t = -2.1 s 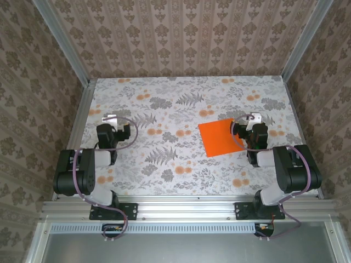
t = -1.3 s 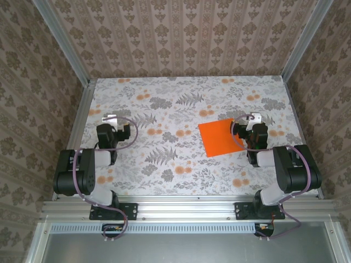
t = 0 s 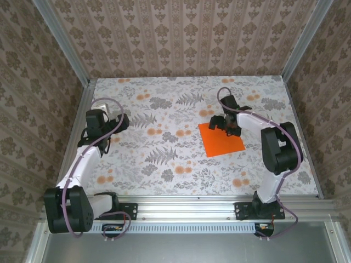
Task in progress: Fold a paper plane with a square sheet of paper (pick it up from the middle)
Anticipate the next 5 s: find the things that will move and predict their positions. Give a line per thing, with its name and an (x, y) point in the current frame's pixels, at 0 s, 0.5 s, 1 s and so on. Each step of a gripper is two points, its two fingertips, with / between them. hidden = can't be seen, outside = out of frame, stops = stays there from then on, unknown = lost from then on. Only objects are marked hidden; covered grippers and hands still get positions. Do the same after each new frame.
orange paper sheet: (221, 137) (210, 141) (195, 149) (195, 149) (195, 149) (195, 148) (196, 148) (195, 150) (187, 145) (179, 141) (178, 140)
robot's left gripper: (105, 124)/(123, 118) (114, 127)/(131, 122) (121, 131)/(138, 124) (121, 133)/(138, 126) (121, 135)/(137, 128) (120, 135)/(137, 128) (120, 136)/(136, 128) (120, 136)/(137, 129) (121, 137)/(137, 129) (131, 142)/(143, 134) (155, 144)/(161, 140)
robot's right gripper: (213, 127)/(231, 132) (198, 137)/(216, 140) (186, 145)/(204, 140) (186, 146)/(202, 139) (187, 150)/(203, 143) (188, 150)/(201, 144) (187, 149)/(202, 144) (189, 157)/(207, 151) (192, 156)/(203, 152) (175, 143)/(179, 144) (180, 146)/(184, 148)

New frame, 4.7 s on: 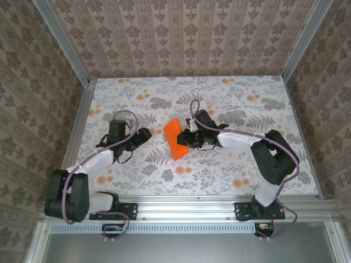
orange paper sheet: (176, 139) (179, 141) (181, 144) stops
robot's left gripper: (141, 141)/(150, 134) (162, 143)/(166, 140) (175, 140)/(177, 139) (177, 143)/(177, 143) (177, 143)/(177, 143) (173, 141)/(180, 139) (164, 136)/(171, 134) (163, 137)/(170, 134) (163, 139)/(169, 136) (163, 138)/(169, 135) (166, 138)/(170, 136)
robot's right gripper: (177, 142)/(180, 144) (182, 147)/(185, 149) (183, 148)/(187, 150) (186, 147)/(194, 150) (184, 142)/(192, 143) (187, 144)/(192, 144) stops

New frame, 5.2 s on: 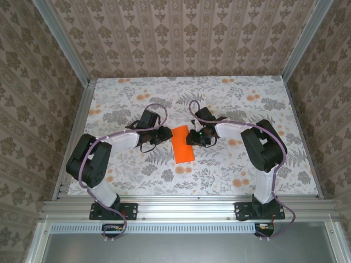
robot's left gripper: (166, 138)/(171, 135) (170, 138)/(174, 136) (170, 138)/(174, 137) (172, 141)/(176, 139) (174, 143)/(177, 142) (175, 145)/(177, 144) stops
robot's right gripper: (189, 144)/(193, 144) (189, 144)/(193, 144) (188, 144)/(193, 144) (189, 144)/(193, 144) (189, 144)/(193, 144) (189, 144)/(193, 144) (188, 142)/(195, 143) (185, 141)/(187, 141) (187, 145)/(188, 145) (186, 135)/(188, 135) (185, 135)/(187, 136)

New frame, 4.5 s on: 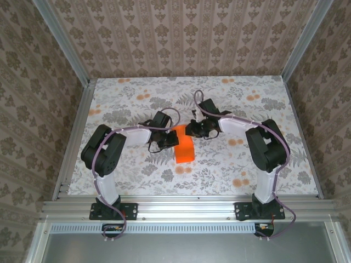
robot's right gripper: (186, 134)/(188, 135) (185, 135)/(187, 136) (190, 127)/(192, 128) (186, 125)/(188, 127) (193, 121)/(195, 123) (189, 145)/(191, 147) (189, 150)/(192, 151) (191, 156)/(193, 157) (192, 160)/(194, 161) (188, 137)/(190, 138) (190, 135)/(192, 136)

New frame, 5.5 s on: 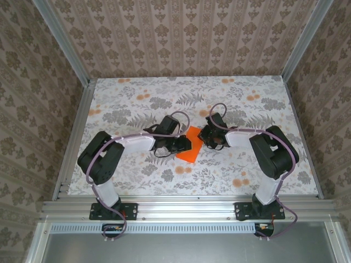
robot's left gripper: (189, 149)/(191, 148) (194, 158)/(195, 157) (194, 158)/(194, 158) (194, 158)/(194, 158) (194, 158)/(194, 158) (194, 158)/(194, 158) (194, 158)/(194, 158) (194, 157)/(194, 157) (194, 154)/(196, 154) (190, 136)/(192, 135) (189, 138)/(191, 137)
robot's right gripper: (200, 137)/(202, 139) (200, 137)/(202, 139) (196, 138)/(197, 138) (197, 149)/(197, 149) (196, 151)/(196, 151) (196, 147)/(196, 147) (199, 138)/(199, 138) (202, 127)/(202, 127) (211, 121)/(211, 121) (193, 148)/(193, 148) (188, 156)/(188, 156)

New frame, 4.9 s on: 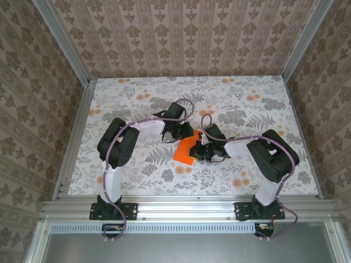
robot's left gripper: (190, 136)/(192, 136) (189, 138)/(190, 138) (189, 138)/(190, 138) (185, 127)/(191, 125) (167, 142)/(174, 139) (156, 143)/(165, 138) (146, 145)/(155, 139) (143, 148)/(153, 141) (143, 149)/(152, 143) (144, 153)/(153, 146) (154, 154)/(162, 149)
robot's right gripper: (189, 156)/(189, 156) (189, 159)/(189, 159) (193, 167)/(193, 167) (199, 142)/(208, 145) (194, 138)/(203, 142) (190, 137)/(200, 140) (184, 141)/(194, 139) (177, 145)/(192, 141) (177, 152)/(192, 147) (180, 151)/(191, 147) (182, 150)/(191, 147)

